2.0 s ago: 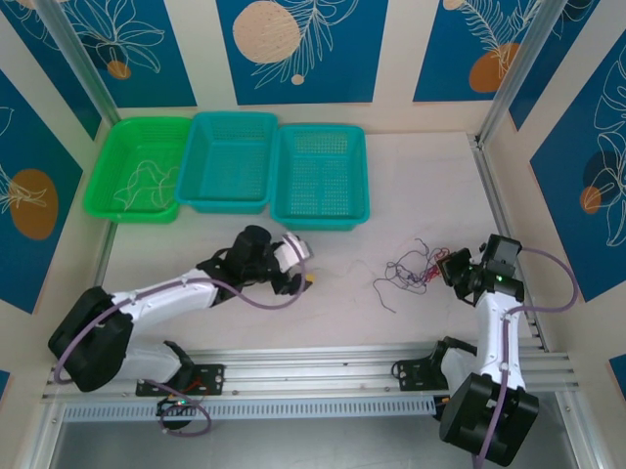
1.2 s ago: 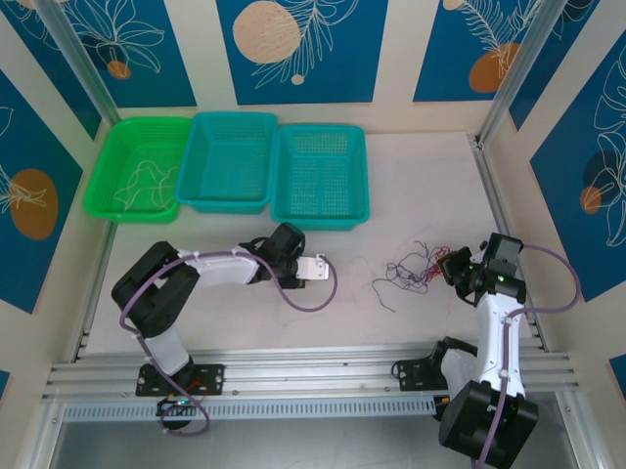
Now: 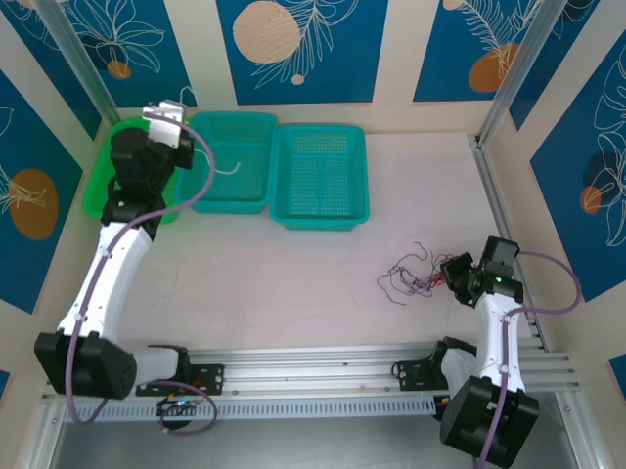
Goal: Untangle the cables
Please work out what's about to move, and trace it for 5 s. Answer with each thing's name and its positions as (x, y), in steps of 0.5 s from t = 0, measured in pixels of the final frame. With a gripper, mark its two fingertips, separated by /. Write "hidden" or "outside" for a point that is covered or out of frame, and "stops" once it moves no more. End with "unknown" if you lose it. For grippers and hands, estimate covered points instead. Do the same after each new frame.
white cable: (203, 143) (179, 160) (154, 178) (146, 184) stops
black cable: (409, 272) (407, 272) (405, 273) (385, 268) (356, 266) (369, 269) (393, 274) (380, 265) (372, 246) (364, 242) (353, 260)
black cable: (400, 281) (399, 281) (397, 281) (384, 276) (358, 272) (379, 276) (413, 281) (390, 275) (376, 245) (373, 239) (377, 250)
black cable: (420, 273) (418, 272) (416, 271) (397, 260) (369, 251) (392, 262) (428, 278) (403, 263) (391, 223) (385, 213) (391, 231)
red cable: (441, 267) (438, 265) (436, 264) (411, 247) (378, 230) (403, 250) (442, 278) (418, 251) (407, 205) (400, 191) (410, 215)
red cable: (437, 278) (434, 277) (431, 276) (407, 258) (375, 242) (402, 258) (444, 282) (414, 262) (403, 219) (396, 205) (406, 228)
robot's left gripper: (181, 122)/(181, 122) (121, 141)/(124, 140) (122, 128)/(148, 124) (279, 192)/(294, 212) (329, 256)/(330, 285) (335, 264)/(335, 264) (298, 242)/(298, 242) (308, 259)/(313, 271) (323, 257)/(329, 277) (351, 248)/(356, 274) (358, 262)/(358, 262)
robot's right gripper: (445, 270)/(445, 271) (445, 270)/(445, 271) (440, 269)/(440, 270) (414, 249)/(414, 250) (378, 230)/(378, 231) (379, 230)/(379, 230) (451, 268)/(452, 270) (419, 254)/(419, 255) (410, 203)/(410, 203) (402, 194)/(402, 194) (413, 203)/(414, 204)

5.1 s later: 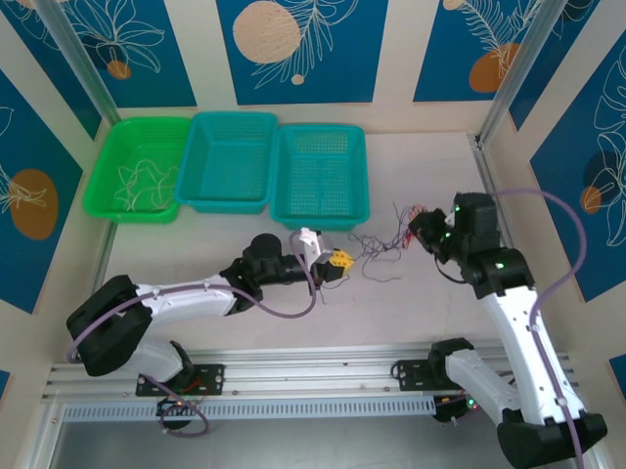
black cable: (350, 264) (346, 276) (333, 275) (231, 254) (223, 212) (219, 150) (222, 154) (228, 176) (231, 185) stops
black cable: (378, 253) (360, 281) (357, 281) (384, 269) (386, 268) (385, 269) (385, 261) (384, 250) (365, 240) (351, 243) (327, 246)
black cable: (393, 235) (380, 272) (378, 275) (403, 264) (404, 264) (405, 262) (401, 248) (396, 232) (385, 214) (373, 211) (367, 227)
red cable: (413, 221) (395, 280) (394, 283) (419, 269) (420, 264) (420, 257) (414, 239) (405, 220) (393, 195) (379, 193) (393, 210)
red cable: (409, 234) (399, 278) (397, 282) (422, 270) (424, 266) (421, 260) (412, 245) (401, 228) (387, 206) (372, 204) (389, 219)
robot's left gripper: (353, 262)/(353, 262) (342, 275)/(342, 275) (325, 266)/(325, 266) (227, 214)/(227, 214) (203, 175)/(203, 175) (206, 106)/(206, 106) (204, 119)/(226, 121) (262, 188)/(278, 205) (319, 245)/(325, 272) (332, 228)/(341, 249) (323, 232)/(323, 232)
robot's right gripper: (413, 221)/(415, 224) (402, 257)/(418, 273) (397, 275)/(408, 286) (429, 265)/(429, 265) (431, 265)/(432, 265) (428, 253)/(429, 254) (426, 250)/(427, 251) (416, 226)/(416, 227) (400, 203)/(400, 203) (380, 198)/(380, 199) (400, 203)/(400, 204)

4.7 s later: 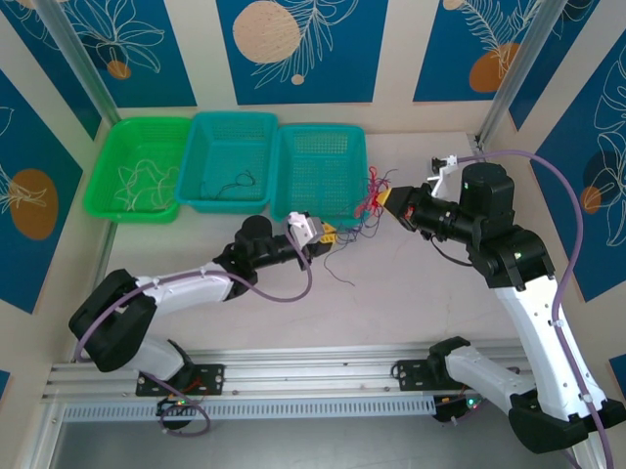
black cable: (345, 244) (316, 247) (286, 250) (278, 249) (276, 248) (274, 246) (269, 242) (230, 244) (205, 234) (209, 215) (220, 193)
black cable: (368, 210) (366, 239) (364, 268) (362, 275) (360, 276) (357, 277) (361, 276) (414, 261) (427, 263) (425, 266) (424, 268)
red cable: (373, 191) (406, 223) (440, 255) hidden hidden hidden (435, 291) (438, 286) stops
red cable: (366, 203) (404, 230) (442, 257) hidden hidden hidden hidden (443, 282) stops
robot's left gripper: (337, 232)/(338, 235) (298, 220)/(298, 220) (220, 204)/(220, 204) (208, 203)/(208, 203) (225, 209)/(225, 209) (223, 209)/(223, 209) (210, 211)/(210, 211) (174, 213)/(174, 213) (184, 201)/(184, 201) (182, 117)/(182, 117) (198, 46)/(198, 46)
robot's right gripper: (380, 198)/(381, 198) (421, 225)/(422, 225) (459, 260)/(459, 261) (452, 264)/(460, 277) (349, 248)/(371, 246) (321, 276)/(335, 268) (334, 270)/(334, 269) (436, 257)/(437, 258) (437, 253)/(437, 254) (428, 252)/(428, 252) (428, 254)/(428, 254)

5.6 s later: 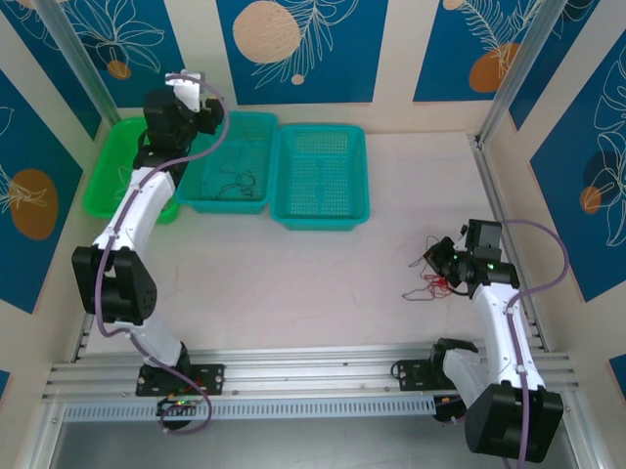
black cable: (233, 168) (241, 181) (241, 181) (241, 181) (241, 181) (241, 181) (241, 181) hidden (241, 181) (241, 181) hidden
black cable: (422, 271) (408, 264) (379, 252) (366, 255) (353, 248) (318, 235) (272, 266) (258, 190) (240, 132) (248, 149) (250, 157)
red cable: (438, 285) (438, 287) (436, 287) (423, 287) (415, 286) stops
red cable: (442, 282) (442, 283) (440, 283) (427, 284) (418, 284) stops
robot's left gripper: (196, 94)/(216, 97) (202, 103)/(225, 104) (296, 192)/(309, 193) (335, 223)/(341, 242) (340, 229)/(340, 229) (317, 216)/(317, 216) (283, 204)/(283, 204) (264, 156)/(264, 156) (232, 91)/(232, 91) (234, 117)/(244, 118) (222, 117)/(239, 118)
robot's right gripper: (428, 255)/(428, 256) (410, 243)/(410, 243) (372, 232)/(373, 232) (346, 236)/(346, 236) (340, 240)/(347, 239) (359, 259)/(373, 261) (396, 270)/(410, 278) (388, 230)/(401, 237) (378, 223)/(396, 233) (381, 222)/(400, 234) (395, 223)/(415, 240)

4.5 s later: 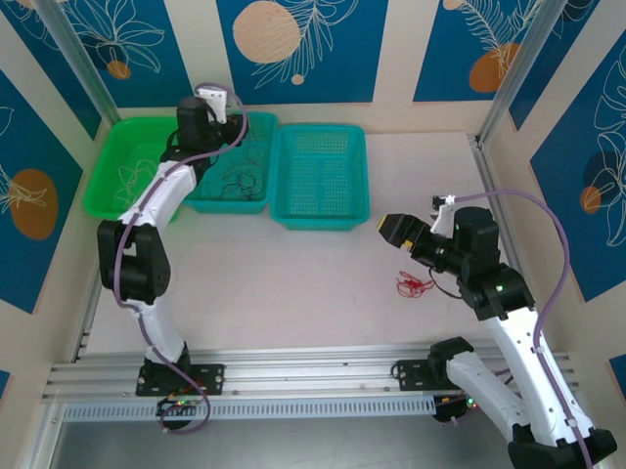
black cable: (248, 149) (250, 157) (250, 163) stops
red cable: (413, 284) (413, 284) (412, 284) (408, 285) (384, 259) (356, 235) (331, 226) (322, 218) (318, 211) (314, 204) (313, 201)
red cable: (416, 283) (416, 283) (415, 283) (413, 283) (394, 248) (366, 218) (338, 207) (316, 242) (296, 289) (276, 335) (276, 335)
robot's left gripper: (235, 117)/(244, 118) (222, 117)/(240, 118) (264, 174)/(282, 188) (274, 200)/(292, 215) (274, 204)/(291, 217) (300, 215)/(310, 223) (322, 234)/(322, 234) (307, 229)/(307, 229) (302, 229)/(302, 229) (298, 217)/(298, 217) (303, 171)/(305, 172)
robot's right gripper: (381, 222)/(400, 234) (394, 223)/(414, 240) (416, 263)/(435, 286) (408, 279)/(420, 293) (397, 257)/(397, 258) (343, 224)/(343, 224) (331, 222)/(331, 222) (399, 225)/(400, 226) (401, 237)/(404, 240) (330, 233)/(340, 234) (339, 231)/(349, 233)

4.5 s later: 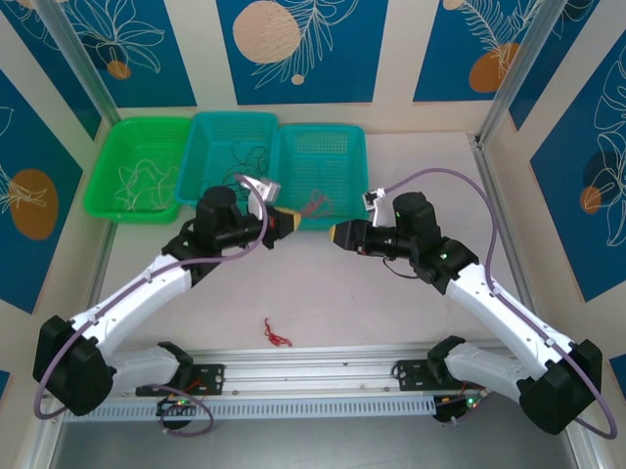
red cable: (276, 335) (276, 335) (276, 335) (276, 335) (279, 334) (283, 330) (294, 272) (313, 212) (321, 190) stops
robot's left gripper: (298, 216)/(298, 216) (302, 171)/(305, 171) (283, 161)/(295, 166) (236, 199)/(249, 210) (229, 255)/(243, 291) (234, 279)/(240, 326) (245, 263)/(254, 309) (231, 229)/(259, 255) (216, 238)/(250, 249) (195, 245)/(232, 252) (180, 245)/(218, 251)
robot's right gripper: (330, 233)/(339, 234) (339, 231)/(350, 233) (330, 245)/(342, 246) (260, 303)/(273, 298) (257, 323)/(271, 319) (272, 318)/(272, 318) (285, 254)/(285, 254) (316, 176)/(316, 176) (310, 166)/(322, 167) (380, 210)/(402, 209) (410, 225)/(435, 227)

